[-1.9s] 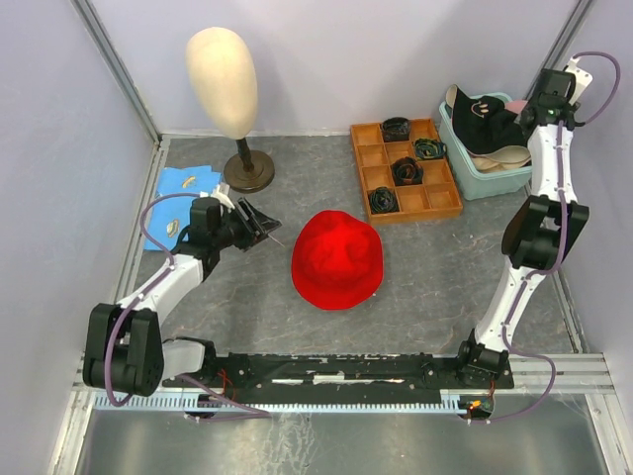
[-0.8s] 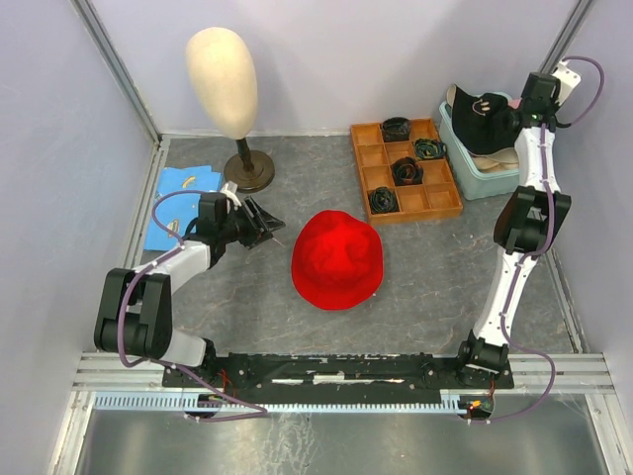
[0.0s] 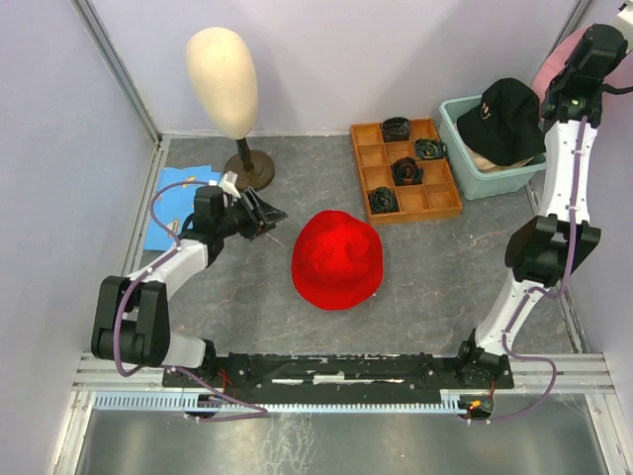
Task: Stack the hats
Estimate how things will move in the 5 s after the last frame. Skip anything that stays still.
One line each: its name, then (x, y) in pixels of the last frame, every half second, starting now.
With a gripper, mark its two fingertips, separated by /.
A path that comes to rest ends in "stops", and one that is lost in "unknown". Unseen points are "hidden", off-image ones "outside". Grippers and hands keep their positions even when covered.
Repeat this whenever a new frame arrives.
pink bucket hat: (572, 71) (576, 58) (513, 86) (450, 116) (399, 141) (404, 144) (404, 141) (404, 138) (405, 138) (379, 94) (381, 73)
robot's left gripper: (274, 224)/(285, 215) (269, 204)/(280, 197) (266, 162)/(279, 158) (307, 118)/(321, 124) (327, 116)/(342, 128) (345, 126)/(358, 141) (353, 124)/(366, 138) (379, 135)/(379, 135) (382, 111)/(382, 111) (370, 36)/(370, 36) (363, 26)/(363, 26)
robot's right gripper: (605, 48)/(605, 48) (604, 27)/(604, 27) (544, 43)/(544, 43) (457, 81)/(457, 81) (438, 103)/(438, 103) (434, 106)/(434, 106) (430, 100)/(430, 100) (426, 104)/(426, 104) (436, 103)/(438, 107) (454, 123)/(465, 142) (415, 140)/(415, 158)

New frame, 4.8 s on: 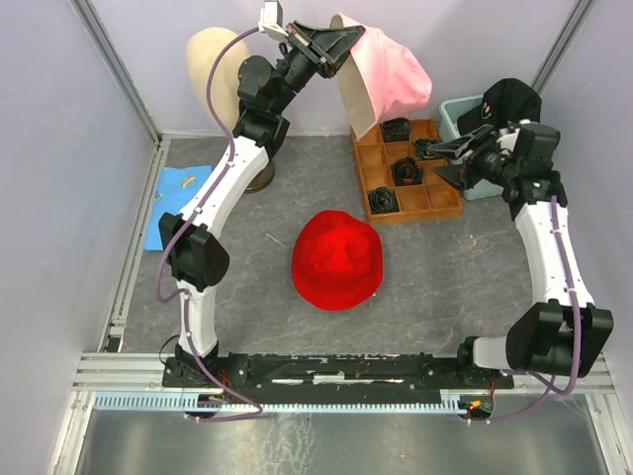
pink bucket hat: (381, 74) (381, 71) (386, 69) (404, 69) (426, 74) (426, 91) (408, 118) (380, 145) (353, 157) (343, 173) (345, 190)
robot's left gripper: (363, 27)/(363, 27) (367, 17)/(367, 17) (368, 23)/(368, 23) (381, 15)/(381, 15) (391, 28)/(391, 28) (380, 51)/(380, 51) (357, 115)/(357, 115) (327, 153)/(327, 153) (296, 159)/(296, 159) (295, 175)/(295, 175) (295, 198)/(295, 198)
robot's right gripper: (430, 148)/(432, 167) (385, 150)/(385, 172) (381, 165)/(375, 188) (376, 142)/(362, 161) (393, 134)/(376, 148) (430, 140)/(412, 151) (444, 133)/(425, 145) (423, 139)/(406, 152) (398, 158)/(385, 173) (381, 176)/(371, 191) (386, 194)/(376, 209)

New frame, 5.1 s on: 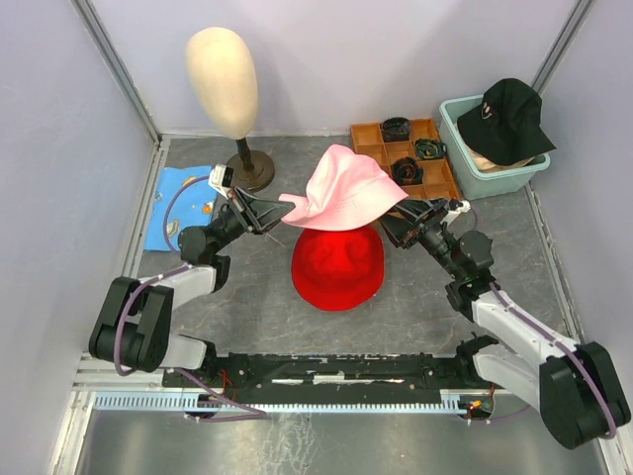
pink bucket hat: (345, 193) (346, 207) (346, 219) (338, 244) (330, 252) stops
robot's left gripper: (294, 203)/(294, 203) (294, 224)/(294, 224) (293, 236)/(293, 236) (292, 251)/(292, 251) (286, 253)/(286, 253) (285, 252)/(285, 252) (288, 257)/(288, 257) (288, 254)/(288, 254) (288, 252)/(288, 252) (288, 248)/(288, 248) (289, 247)/(289, 247)
robot's right gripper: (386, 197)/(376, 212) (381, 221)/(376, 236) (380, 251)/(380, 267) (385, 276)/(390, 289) (383, 266)/(389, 280) (391, 245)/(397, 260) (391, 229)/(396, 245) (387, 254)/(393, 268) (384, 240)/(387, 253) (383, 233)/(384, 245) (381, 236)/(382, 248)

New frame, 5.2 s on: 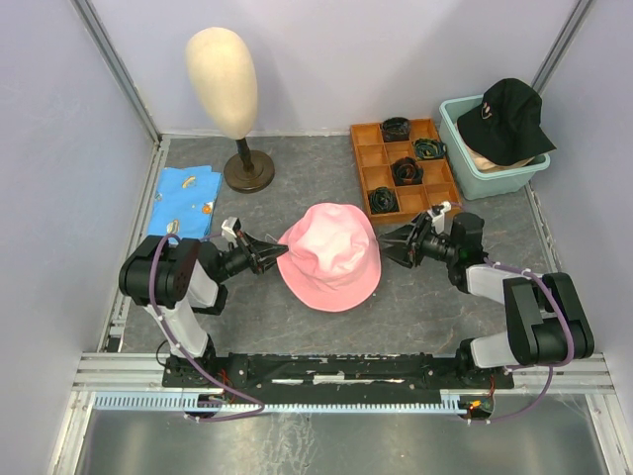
robot's left gripper: (289, 247)/(289, 247) (289, 247)/(289, 247) (289, 248)/(289, 248) (289, 249)/(289, 249) (290, 262)/(290, 262) (290, 260)/(290, 260) (290, 255)/(289, 252) (284, 259)/(282, 247) (257, 215)/(260, 205) (249, 212)/(254, 200) (251, 226)/(257, 215)
robot's right gripper: (377, 239)/(379, 251) (374, 244)/(377, 256) (375, 252)/(376, 253) (376, 255)/(376, 255) (381, 255)/(381, 255) (385, 259)/(385, 259) (391, 262)/(395, 265) (392, 259)/(397, 263) (401, 218)/(408, 223) (461, 110)/(481, 122) (488, 90)/(521, 100)

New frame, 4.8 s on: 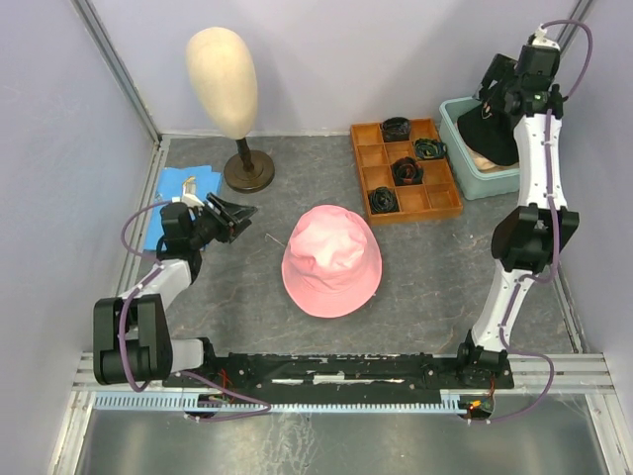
black bucket hat: (504, 123) (504, 123) (504, 123) (504, 123) (510, 108) (519, 76) (453, 86) (371, 143) (332, 187) (334, 216) (338, 234)
robot's left gripper: (249, 220)/(255, 209) (254, 231)/(259, 219) (255, 227)/(260, 216) (255, 224)/(261, 213) (256, 224)/(261, 213) (254, 215)/(259, 205) (254, 222)/(259, 213) (253, 236)/(258, 227) (250, 235)/(254, 225) stops
robot's right gripper: (481, 93)/(512, 106) (505, 83)/(540, 90) (525, 90)/(559, 100) (534, 98)/(546, 103) (536, 92)/(536, 92) (555, 34)/(555, 34) (459, 50)/(459, 50) (374, 96)/(374, 96) (340, 144)/(340, 144) (338, 175)/(338, 175) (343, 211)/(343, 211)

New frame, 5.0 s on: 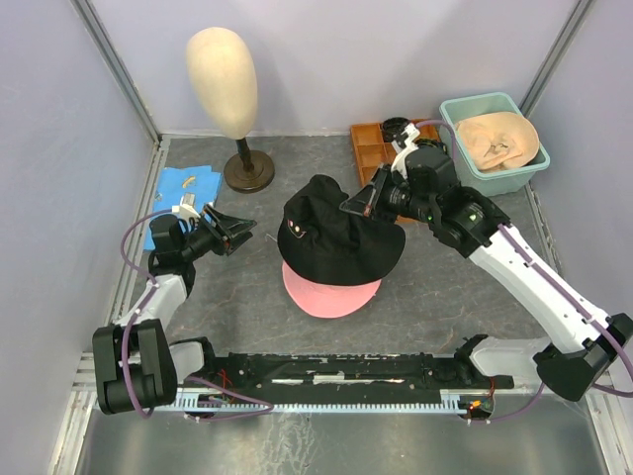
black bucket hat: (338, 234) (338, 235) (338, 235) (338, 234) (338, 235) (339, 238) (339, 239) (338, 242) stops
robot's left gripper: (250, 233)/(254, 222) (251, 230)/(254, 219) (263, 242)/(263, 231) (278, 258)/(276, 248) (281, 257)/(280, 246) (281, 253)/(280, 243) (286, 251)/(285, 243) (284, 247)/(284, 247) (280, 254)/(280, 254) (285, 254)/(285, 254) (289, 255)/(289, 255)
robot's right gripper: (343, 207)/(343, 207) (342, 219)/(342, 219) (339, 211)/(339, 211) (337, 206)/(337, 206) (345, 208)/(345, 208) (348, 212)/(348, 212) (347, 213)/(347, 213) (351, 221)/(351, 221) (353, 223)/(366, 226) (414, 210)/(433, 222) (391, 238)/(398, 254)

